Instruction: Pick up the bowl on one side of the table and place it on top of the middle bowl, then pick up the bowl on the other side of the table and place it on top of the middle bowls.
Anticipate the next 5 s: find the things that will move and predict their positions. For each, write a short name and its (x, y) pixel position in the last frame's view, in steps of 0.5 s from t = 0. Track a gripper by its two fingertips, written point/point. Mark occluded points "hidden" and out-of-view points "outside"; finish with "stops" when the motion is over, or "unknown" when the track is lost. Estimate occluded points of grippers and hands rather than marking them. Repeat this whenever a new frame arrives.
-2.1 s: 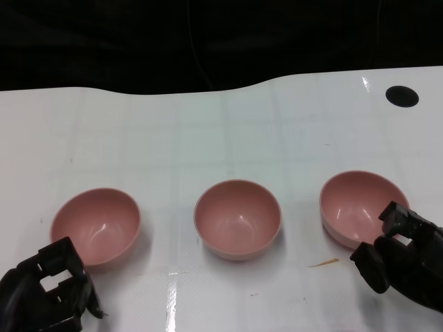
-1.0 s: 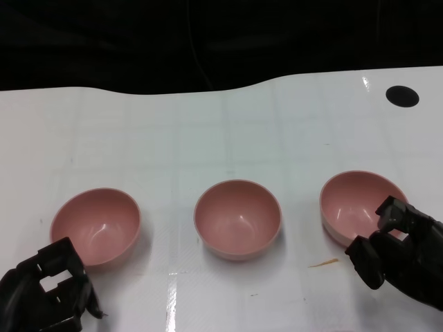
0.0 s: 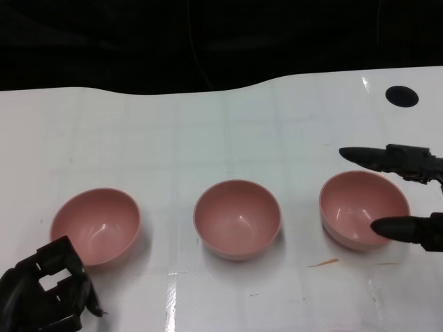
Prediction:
pink bowl: (364, 210) (364, 210) (364, 210) (364, 210) (364, 210) (365, 207) (366, 201) (363, 197) (360, 199) (357, 185) (358, 176)
right gripper: (371, 226)/(339, 151) (356, 274)/(324, 196) (356, 266)/(327, 194) (358, 269)/(330, 198) (359, 270)/(332, 201) (356, 271)/(332, 207) (355, 260)/(338, 212) (354, 242)/(344, 212) (350, 242)/(348, 215) (348, 231)/(347, 205) (347, 223)/(346, 199)

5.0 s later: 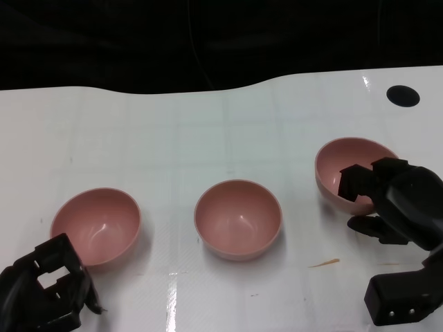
pink bowl: (358, 176) (349, 160) (303, 162) (270, 181) (246, 200) (221, 219) (232, 192) (241, 185) (237, 200) (237, 209) (237, 207)
right gripper: (347, 223)/(346, 199) (341, 210)/(340, 184) (309, 214)/(304, 190) (285, 233)/(275, 213) (267, 251)/(253, 237) (250, 269)/(230, 261) (253, 241)/(237, 228) (257, 233)/(243, 217) (256, 248)/(239, 231) (257, 255)/(239, 240) (256, 251)/(237, 233)

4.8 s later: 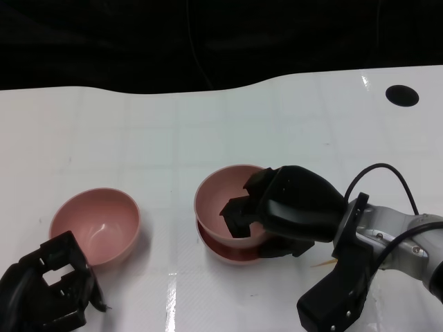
pink bowl: (239, 206) (234, 208) (233, 211) (234, 214) stops
left gripper: (104, 310)/(87, 273) (104, 310)/(87, 273) (104, 310)/(87, 273) (104, 310)/(87, 273) (104, 308)/(87, 271) (104, 307)/(86, 271) (99, 306)/(82, 270) (92, 302)/(75, 267) (86, 285)/(75, 255) (88, 265)/(94, 231) (111, 266)/(117, 212)
right gripper: (258, 252)/(241, 237) (254, 249)/(231, 228) (252, 251)/(222, 219) (253, 255)/(213, 210) (257, 248)/(215, 183) (286, 232)/(259, 166) (317, 241)/(301, 188) (340, 267)/(326, 223) (351, 283)/(349, 228) (362, 285)/(360, 230) (365, 287)/(362, 232)

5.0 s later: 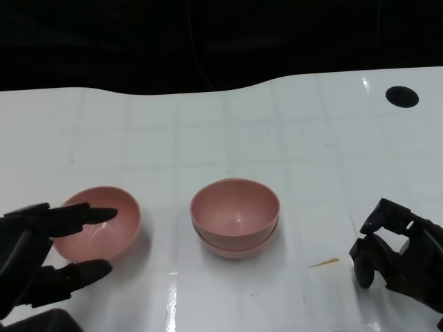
pink bowl: (96, 229) (96, 229) (96, 229) (96, 226) (100, 215) (105, 208) (121, 198) (145, 167) (187, 154) (227, 145) (239, 158)
left gripper: (111, 266)/(117, 212) (106, 270)/(112, 203) (115, 268)/(123, 204) (123, 274)/(134, 217) (126, 263)/(138, 216) (134, 245)/(138, 213) (144, 237)/(142, 211) (160, 213)/(162, 185) (188, 205)/(198, 181) (225, 199)/(235, 177) (233, 211)/(244, 190)
right gripper: (365, 287)/(362, 232) (360, 289)/(355, 234) (356, 288)/(351, 234) (352, 287)/(347, 232) (351, 288)/(347, 233) (351, 289)/(346, 235) (351, 290)/(347, 236) (350, 290)/(345, 237) (350, 290)/(344, 237) (344, 290)/(338, 238) (342, 291)/(336, 239)

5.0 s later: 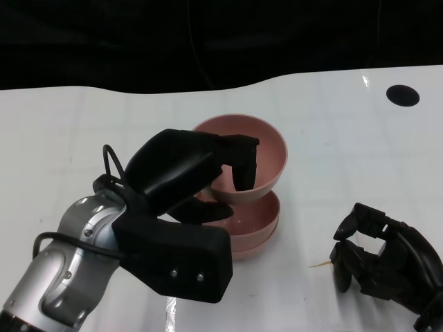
pink bowl: (234, 214) (234, 214) (234, 214) (234, 214) (234, 214) (234, 210) (235, 208) (235, 204) (235, 201) stops
pink bowl: (239, 158) (245, 172) (242, 182) (239, 187) (230, 198) (229, 201) (231, 200) (232, 199) stops
pink bowl: (235, 219) (235, 219) (235, 219) (235, 219) (235, 219) (235, 217) (235, 215) (235, 212) (235, 209) stops
left gripper: (233, 211)/(244, 190) (239, 223)/(251, 201) (236, 230)/(248, 209) (235, 234)/(246, 213) (223, 241)/(237, 221) (221, 244)/(236, 225) (225, 242)/(239, 221) (231, 244)/(248, 207) (238, 245)/(257, 194) (243, 247)/(263, 183) (242, 251)/(260, 184)

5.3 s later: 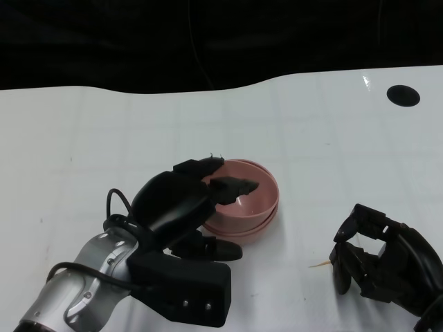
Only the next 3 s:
left gripper: (242, 253)/(259, 185) (208, 224)/(220, 176) (175, 224)/(180, 188) (144, 269)/(138, 233) (112, 314)/(96, 278) (105, 318)/(87, 282) (104, 311)/(86, 276)
right gripper: (342, 293)/(336, 241) (345, 293)/(339, 240) (347, 292)/(342, 239) (351, 292)/(345, 239) (354, 292)/(348, 239) (355, 294)/(348, 242) (355, 297)/(349, 244)

